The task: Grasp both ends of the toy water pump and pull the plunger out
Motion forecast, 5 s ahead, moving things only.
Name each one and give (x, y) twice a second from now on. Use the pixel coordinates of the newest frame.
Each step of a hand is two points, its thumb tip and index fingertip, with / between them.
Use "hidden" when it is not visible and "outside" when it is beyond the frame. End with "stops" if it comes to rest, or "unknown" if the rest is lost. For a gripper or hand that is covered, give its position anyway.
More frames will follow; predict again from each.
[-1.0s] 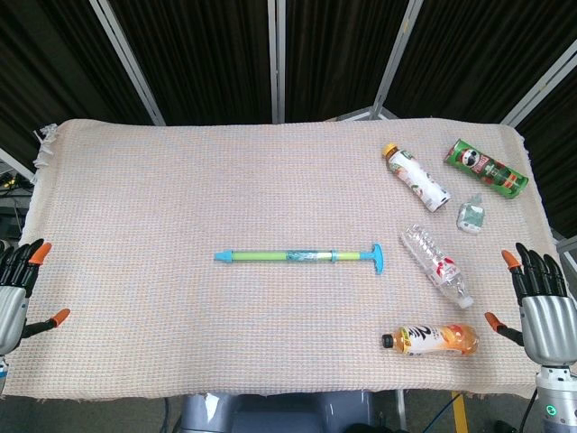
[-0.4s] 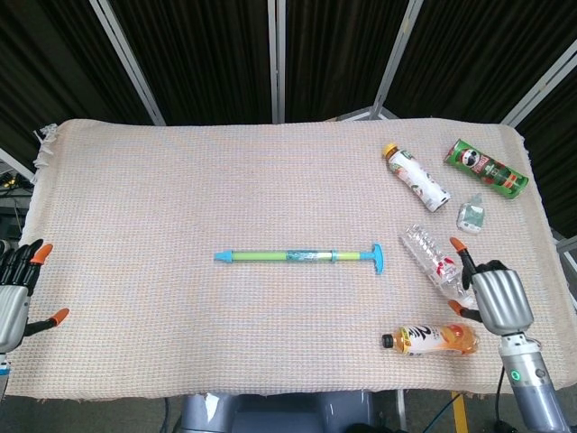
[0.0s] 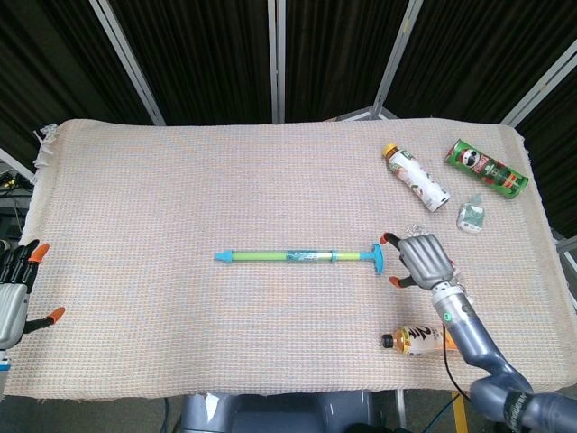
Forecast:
green and blue toy water pump: (299, 257) (299, 257) (299, 257) (297, 260) (290, 265) (287, 268) (287, 268) (287, 268) (287, 267) (288, 262) (288, 256)
left robot hand: (64, 309)/(48, 244) (68, 309)/(55, 245) (68, 308)/(56, 244) (84, 305)/(77, 248) (131, 295)/(135, 255) (202, 286)/(210, 259) (218, 280)/(227, 255) (226, 278)/(233, 257) (229, 275)/(235, 262) (220, 269)/(224, 256) (195, 263)/(196, 250)
right robot hand: (390, 279)/(381, 243) (362, 263)/(357, 244) (359, 263)/(354, 247) (356, 265)/(353, 253) (351, 269)/(348, 259) (346, 272)/(345, 261) (347, 272)/(345, 261) (347, 272)/(345, 261) (348, 271)/(346, 261) (354, 266)/(353, 256) (374, 260)/(374, 249)

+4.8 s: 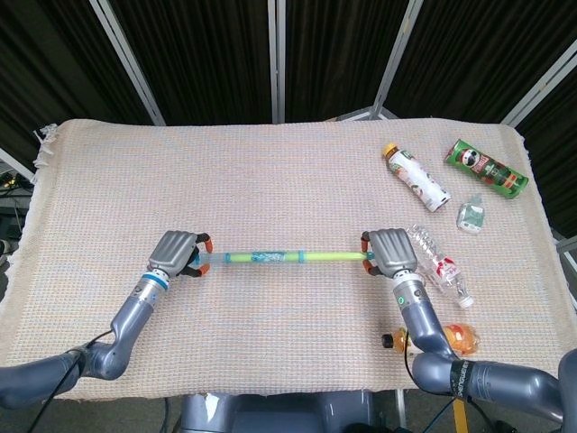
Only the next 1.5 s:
green and blue toy water pump: (289, 258) (285, 253) (279, 250) (268, 256)
left robot hand: (208, 265)/(210, 252) (175, 260)/(176, 246) (158, 256)/(159, 243) (149, 262)/(148, 205)
right robot hand: (365, 262)/(364, 251) (389, 257)/(389, 247) (391, 255)/(391, 245) (390, 266)/(387, 206)

